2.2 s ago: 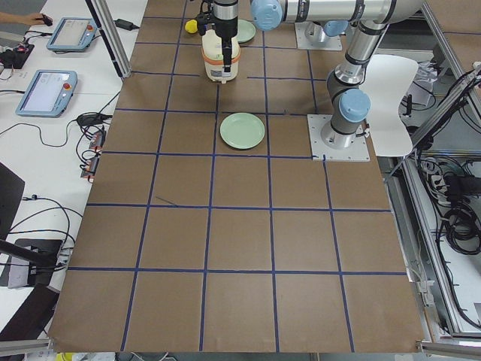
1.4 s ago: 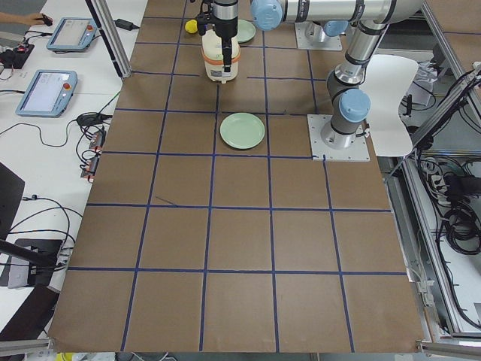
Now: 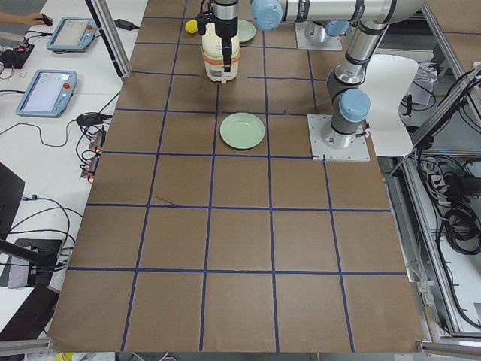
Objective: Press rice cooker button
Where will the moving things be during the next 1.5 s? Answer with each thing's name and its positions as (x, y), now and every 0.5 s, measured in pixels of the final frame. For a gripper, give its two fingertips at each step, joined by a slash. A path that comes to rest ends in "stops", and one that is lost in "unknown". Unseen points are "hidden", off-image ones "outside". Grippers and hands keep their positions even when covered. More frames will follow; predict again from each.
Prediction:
left black gripper: (222, 34)/(223, 34) (222, 29)/(223, 29) (222, 25)/(223, 25) (222, 22)/(223, 22)

